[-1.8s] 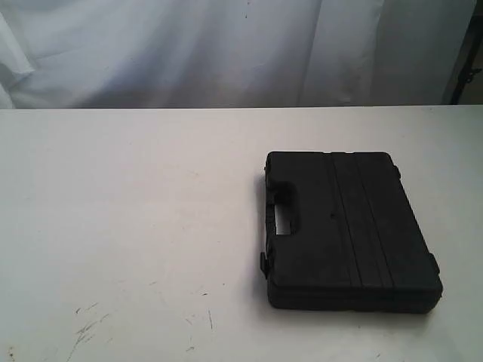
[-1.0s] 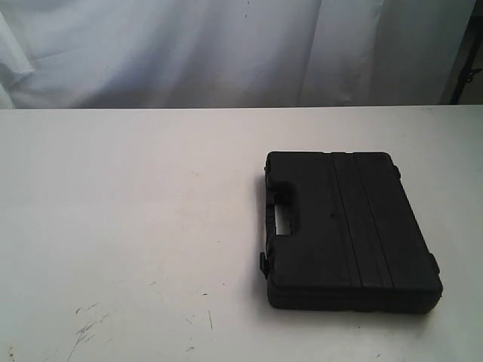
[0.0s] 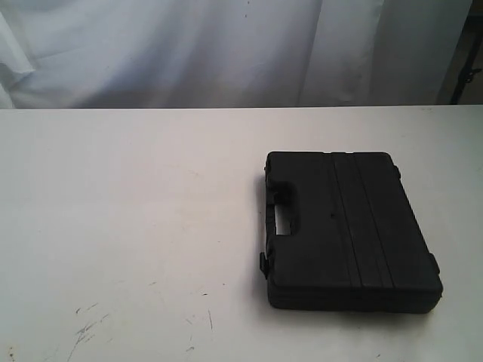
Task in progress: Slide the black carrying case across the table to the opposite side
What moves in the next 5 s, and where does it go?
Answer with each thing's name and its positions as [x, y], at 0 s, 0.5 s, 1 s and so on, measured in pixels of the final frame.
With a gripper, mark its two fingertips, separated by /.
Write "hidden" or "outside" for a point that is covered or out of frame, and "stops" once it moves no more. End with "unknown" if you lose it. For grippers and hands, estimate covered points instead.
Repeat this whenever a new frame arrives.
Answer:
black carrying case: [348, 232] [348, 232] [348, 232] [348, 232] [348, 232] [348, 232] [348, 232] [348, 232] [348, 232] [337, 234] [323, 236]
robot's right gripper: outside outside outside [340, 161]/[340, 161] [278, 193]/[278, 193] [265, 202]/[265, 203] [259, 198]/[275, 199] [256, 198]/[279, 199] [257, 209]/[281, 210] [257, 218]/[281, 219] [260, 222]/[270, 222]

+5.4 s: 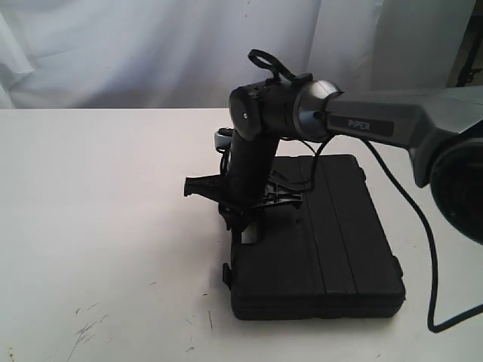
black carrying case: [312, 238] [278, 238] [243, 233] [217, 228] stops
robot's right gripper: [231, 227]/[241, 228] [200, 224]/[210, 226] [168, 217]/[178, 219] [145, 215]/[155, 217] [144, 200]/[167, 204] [191, 178]/[192, 178] [145, 87]/[145, 87] [118, 50]/[118, 50] [178, 64]/[178, 64] [223, 60]/[223, 60] [283, 72]/[283, 72]

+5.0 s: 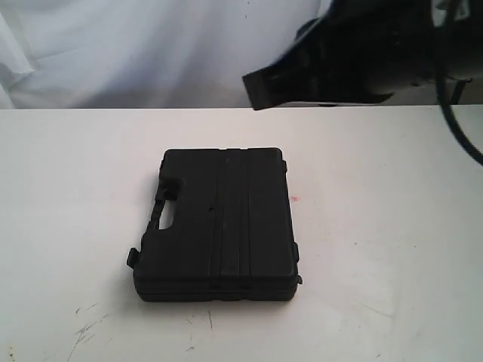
robot's right gripper: [283, 72]/[283, 72] [476, 109]/[476, 109] outside outside outside outside stops

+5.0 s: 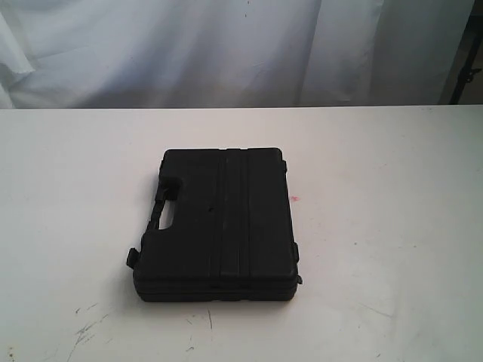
black carrying case: [219, 225] [219, 225] [219, 225] [219, 225] [219, 225] [219, 225] [219, 225] [217, 227] [205, 233] [166, 238] [108, 236]
robot's left gripper: outside outside outside [50, 147]/[50, 147] [130, 178]/[130, 178] [141, 193]/[166, 191] [148, 209]/[171, 208] [153, 219]/[171, 218] [154, 222]/[163, 223] [102, 225]/[112, 225] [47, 226]/[57, 226]

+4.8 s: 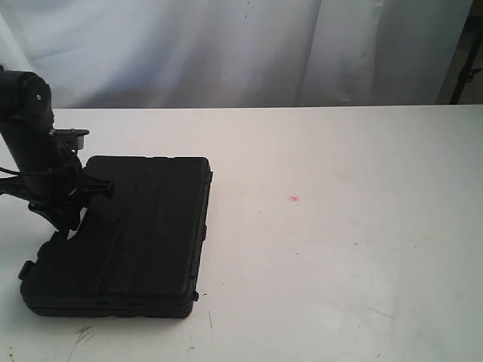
black carrying case: [124, 238] [85, 234] [99, 233] stops
robot's left gripper: [66, 226]/[76, 226] [28, 224]/[38, 224] [45, 223]/[54, 222] [31, 212]/[62, 210] [3, 102]/[3, 102] outside outside outside outside outside outside

